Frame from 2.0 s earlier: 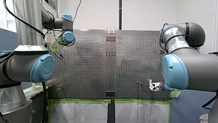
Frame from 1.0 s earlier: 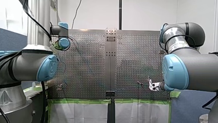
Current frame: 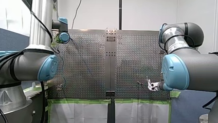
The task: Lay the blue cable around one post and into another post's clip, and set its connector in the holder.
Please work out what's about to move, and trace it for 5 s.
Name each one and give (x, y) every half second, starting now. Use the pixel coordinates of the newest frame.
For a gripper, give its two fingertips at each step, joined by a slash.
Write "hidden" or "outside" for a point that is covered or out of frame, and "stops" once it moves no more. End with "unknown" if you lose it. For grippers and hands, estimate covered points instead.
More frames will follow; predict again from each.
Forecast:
blue cable with connector: (93, 74) (93, 74) (94, 73) (94, 72) (95, 71) (98, 69) (101, 65) (104, 63) stops
left gripper: (67, 35)/(66, 37) (66, 35)/(65, 38) (66, 38)/(65, 41) (65, 40)/(64, 43) stops
right gripper: (154, 85)/(155, 87) (154, 85)/(155, 87) (156, 85)/(156, 87) (157, 84)/(157, 85) (158, 79)/(158, 81) (156, 75)/(156, 76) (156, 65)/(156, 67) (157, 56)/(158, 58) (159, 47)/(159, 49) (160, 48)/(161, 50) (161, 51)/(162, 52)

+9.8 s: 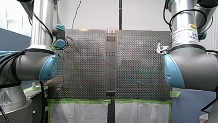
left gripper: (63, 40)/(62, 43) (63, 40)/(62, 43) (63, 40)/(62, 43) (63, 39)/(62, 44) (64, 38)/(62, 45) (65, 38)/(63, 45) (65, 37)/(64, 44) (66, 35)/(65, 43) (69, 38)/(67, 45) (73, 46)/(72, 54) (76, 56)/(74, 64)

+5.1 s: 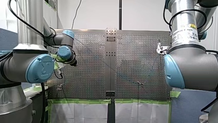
left gripper: (77, 58)/(75, 66) (81, 63)/(79, 71) (88, 67)/(87, 75) (95, 66)/(94, 75) (100, 63)/(100, 72) (102, 63)/(103, 72) (104, 64)/(105, 73) stops

